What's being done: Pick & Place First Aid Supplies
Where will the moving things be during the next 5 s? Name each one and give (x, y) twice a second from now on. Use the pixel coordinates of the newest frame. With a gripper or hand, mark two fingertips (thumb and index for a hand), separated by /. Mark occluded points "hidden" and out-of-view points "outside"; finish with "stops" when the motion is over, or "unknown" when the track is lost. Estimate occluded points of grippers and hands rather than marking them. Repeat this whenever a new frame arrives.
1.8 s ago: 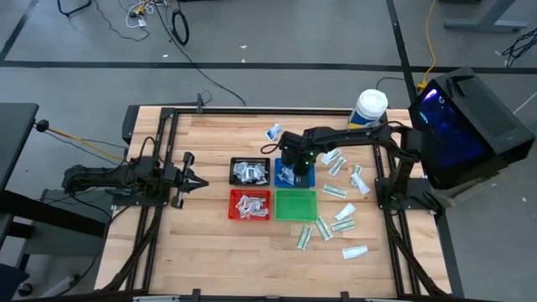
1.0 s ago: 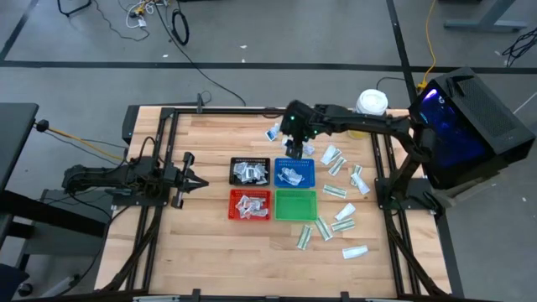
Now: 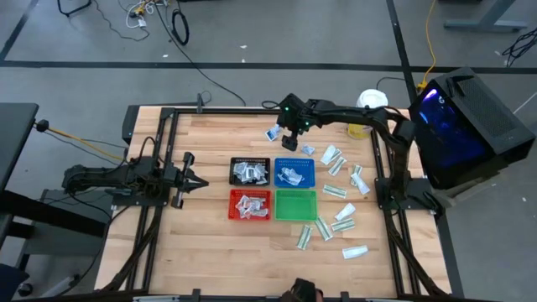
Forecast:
blue and white wipe packet: hidden (287, 142) (287, 142) (287, 142) (287, 142) (287, 142) (288, 142) (288, 139) (288, 153) (287, 168) (286, 170)
robot's right gripper: (282, 142)/(287, 127) (284, 146)/(286, 132) (284, 150)/(285, 134) (285, 153)/(287, 139) (287, 151)/(289, 139) (287, 149)/(289, 140) (289, 147)/(290, 140) (287, 141)/(289, 133) (289, 165)/(289, 156) (288, 173)/(288, 165) (287, 177)/(288, 165)

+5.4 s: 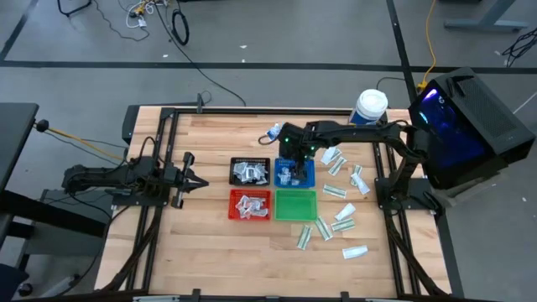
robot's right gripper: (290, 171)/(291, 159) (297, 145)/(302, 135) (301, 146)/(307, 136) (301, 150)/(307, 142) (303, 152)/(309, 143) (301, 154)/(308, 144) (304, 157)/(311, 148) (305, 155)/(309, 148) (305, 154)/(309, 149) (303, 149)/(307, 144) (297, 149)/(299, 144)

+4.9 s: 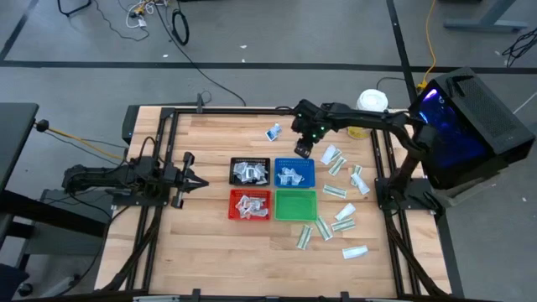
blue and white wipe packet: hidden (293, 154) (289, 166) (288, 171) stops
robot's right gripper: (298, 148)/(301, 143) (290, 159)/(291, 152) (282, 172)/(283, 165) (287, 174)/(288, 167) (291, 179)/(292, 169) (290, 174)/(292, 162) (282, 146)/(288, 135) (278, 129)/(284, 120) (275, 123)/(282, 116) (277, 122)/(286, 116) (279, 125)/(287, 119)

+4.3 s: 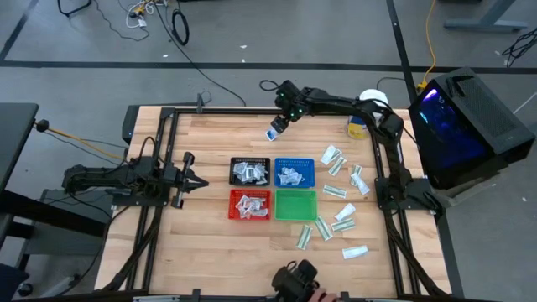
human hand: (309, 300)/(321, 289) (308, 300)/(321, 288) (307, 300)/(321, 287) (305, 299)/(322, 286) (302, 299)/(324, 285) (299, 299)/(325, 284) (295, 298)/(322, 282) (290, 297)/(319, 280) (289, 297)/(315, 277) (288, 296)/(310, 274) (288, 296)/(307, 271)

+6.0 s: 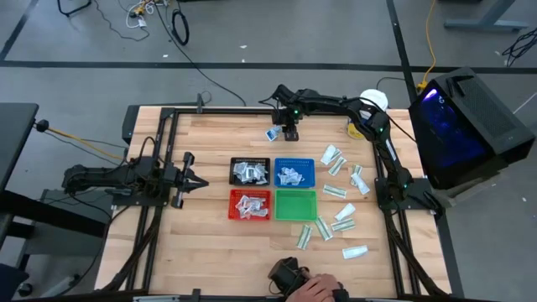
blue and white wipe packet: (276, 129) (276, 129) (276, 129) (275, 130) (275, 130) (278, 130) (279, 123) (280, 136) (284, 151) (286, 157) (294, 170)
human hand: (289, 297)/(305, 272) (289, 297)/(304, 272) (289, 297)/(304, 273) (289, 298)/(304, 275) (289, 298)/(305, 277) (294, 299)/(309, 279) (305, 300)/(312, 288) outside outside outside outside
robot's right gripper: (282, 132)/(282, 125) (280, 131)/(280, 126) (282, 131)/(281, 127) (281, 133)/(280, 129) (282, 130)/(282, 129) (284, 128)/(284, 128) (284, 120)/(284, 120) (286, 137)/(286, 137) (293, 154)/(293, 154) (294, 158)/(294, 158) (304, 171)/(304, 171)

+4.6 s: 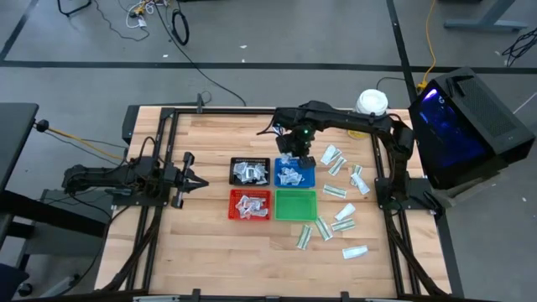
blue and white wipe packet: (286, 158) (296, 173) (291, 170) stops
human hand: outside outside outside outside outside outside (294, 300)/(305, 291) (291, 300)/(305, 284) (286, 299)/(304, 273) (287, 298)/(298, 265) (286, 298)/(300, 266)
robot's right gripper: (295, 159)/(295, 159) (305, 172)/(305, 172) (298, 169)/(298, 169) (295, 169)/(294, 164) (280, 138)/(282, 127) (269, 125)/(277, 113) (267, 127)/(277, 118) (269, 127)/(279, 118) (275, 131)/(280, 119) stops

